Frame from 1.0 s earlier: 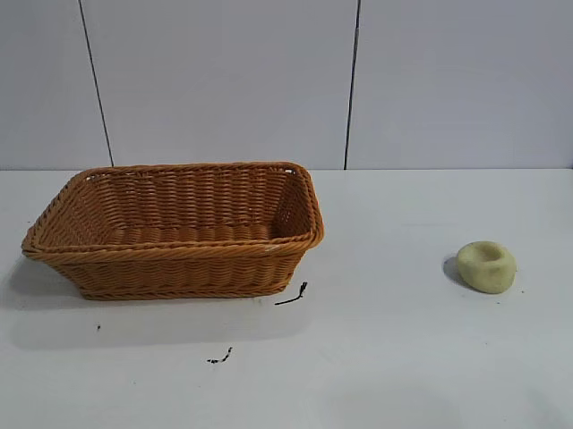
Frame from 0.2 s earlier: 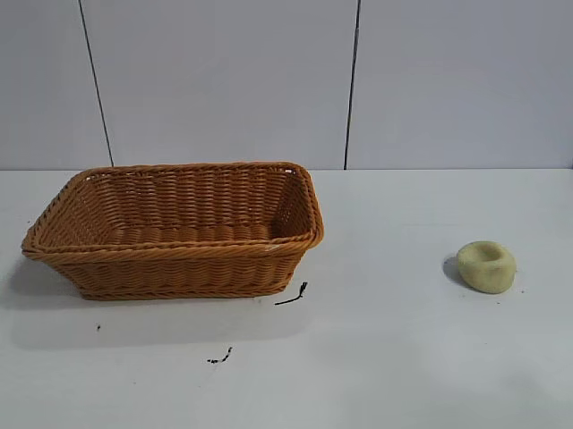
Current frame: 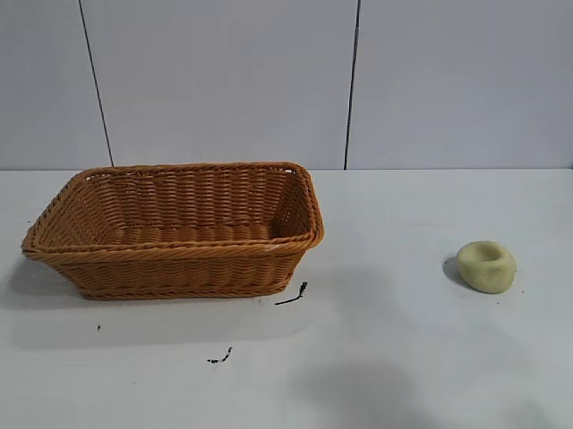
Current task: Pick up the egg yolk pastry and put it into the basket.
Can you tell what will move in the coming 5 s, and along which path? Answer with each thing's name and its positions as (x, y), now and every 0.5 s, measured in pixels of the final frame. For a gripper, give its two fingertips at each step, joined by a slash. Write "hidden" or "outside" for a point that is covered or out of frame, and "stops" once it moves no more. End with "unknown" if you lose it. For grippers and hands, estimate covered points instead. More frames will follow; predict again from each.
pale yellow egg yolk pastry: (486, 266) (486, 266) (486, 266) (486, 266) (486, 266) (486, 263) (487, 258) (485, 217) (445, 142) (344, 87) (201, 151)
robot's right gripper: outside outside (501, 159)/(557, 156) (458, 207)/(508, 202) (446, 255)/(493, 250) (454, 265)/(487, 261) (466, 256)/(478, 255) (478, 207)/(486, 206) (463, 110)/(472, 110) (336, 85)/(344, 85) (187, 145)/(195, 143)

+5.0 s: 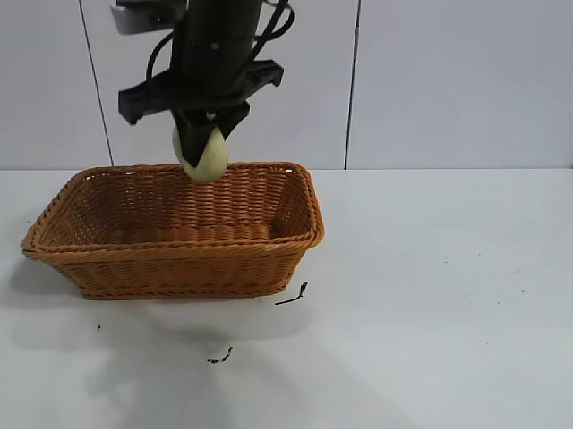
pale yellow egg yolk pastry: (201, 151) (208, 221) (208, 236) stops
robot's right gripper: (187, 145)/(195, 143) (193, 219)/(202, 216) (169, 185)/(216, 171) (213, 98)/(261, 89) (385, 90)/(429, 85) (442, 86)/(489, 84) (523, 49)/outside outside outside stops

